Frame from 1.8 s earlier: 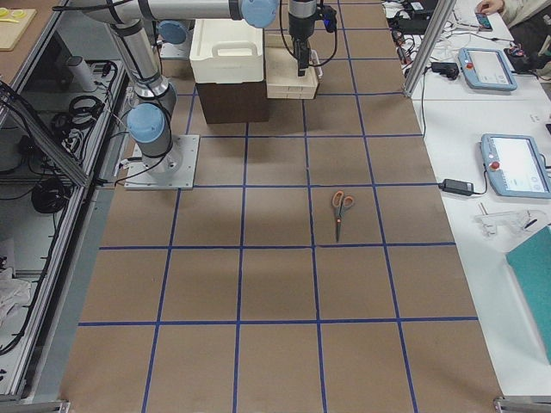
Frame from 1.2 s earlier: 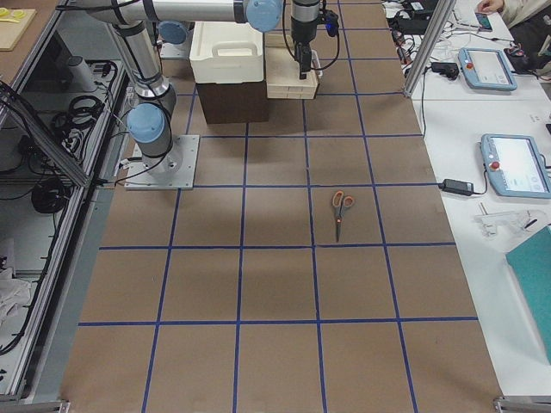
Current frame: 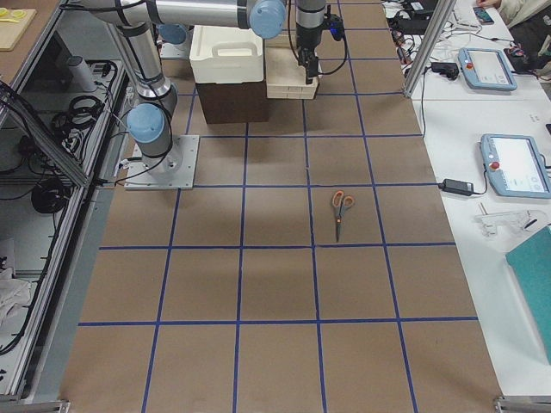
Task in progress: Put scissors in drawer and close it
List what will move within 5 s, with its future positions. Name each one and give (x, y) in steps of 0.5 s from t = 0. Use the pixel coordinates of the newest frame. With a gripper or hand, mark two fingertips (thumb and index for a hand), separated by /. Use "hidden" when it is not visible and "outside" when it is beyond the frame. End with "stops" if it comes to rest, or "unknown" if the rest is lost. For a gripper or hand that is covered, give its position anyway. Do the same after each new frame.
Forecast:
orange-handled scissors: (341, 213) (341, 213) (341, 213) (341, 213) (341, 213) (341, 213) (341, 213) (341, 213) (340, 213) (338, 214) (336, 173)
person's hand: (482, 6)/(475, 7) (487, 12)/(474, 7) (487, 13)/(474, 6) (485, 9)/(475, 5) (484, 8)/(476, 6) (485, 8)/(476, 6) (485, 8)/(477, 6) (486, 9)/(478, 7) (493, 15)/(486, 11) (501, 21)/(494, 16) (501, 22)/(494, 16)
robot's right gripper: (303, 68)/(311, 86) (315, 113)/(333, 129) (321, 153)/(344, 164) (326, 187)/(352, 191) (328, 200)/(353, 201) (327, 208)/(352, 209) (326, 212)/(349, 212) (326, 214)/(348, 214) (326, 215)/(346, 215) (332, 216)/(340, 216) (340, 203)/(348, 203)

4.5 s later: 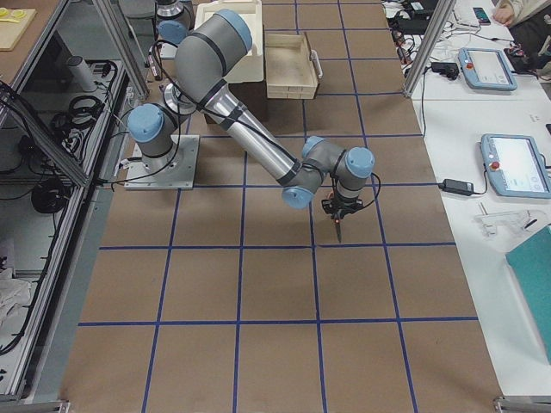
orange-handled scissors: (338, 214) (336, 170) (334, 125) (332, 80) (316, 68) (300, 57) (291, 54) (289, 60) (288, 65) stops
robot's right gripper: (332, 216)/(340, 216) (341, 201)/(349, 200) (343, 143)/(351, 141) (332, 89)/(339, 87) (310, 62)/(317, 60) (291, 56)/(298, 54) (284, 60)/(291, 59) (284, 61)/(290, 61) (281, 60)/(293, 61) (284, 47)/(304, 54) (300, 43)/(314, 57)

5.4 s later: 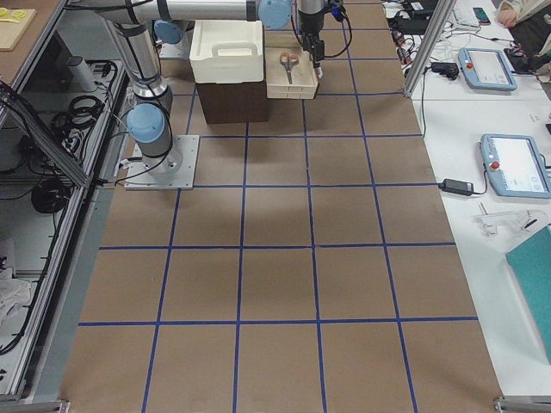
wooden drawer with white handle: (291, 66) (291, 66) (289, 65) (287, 63) (284, 61) (281, 64) (276, 66) (263, 66) (250, 66) (244, 66) (244, 66)
robot's left gripper: outside/(316, 6) (323, 28)/(331, 38) (324, 56)/(331, 67) (315, 64)/(321, 76) (310, 61)/(316, 73) (310, 58)/(317, 70) (310, 58)/(318, 69) (298, 56)/(304, 69) (277, 59)/(281, 72) (274, 58)/(278, 72) (300, 37)/(304, 49)
robot's right gripper: (307, 51)/(316, 66) (304, 54)/(311, 71) (300, 52)/(303, 69) stops

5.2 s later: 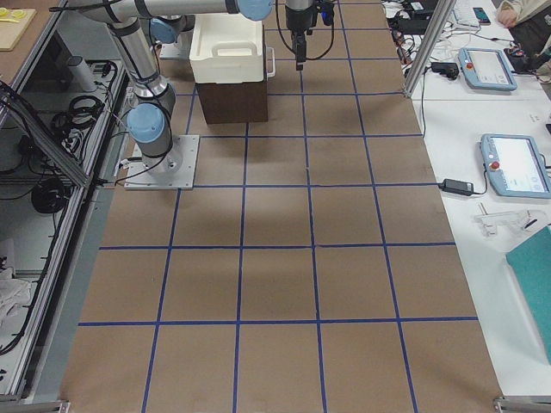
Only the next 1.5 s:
robot's left gripper: (306, 17)/(308, 29) outside outside outside

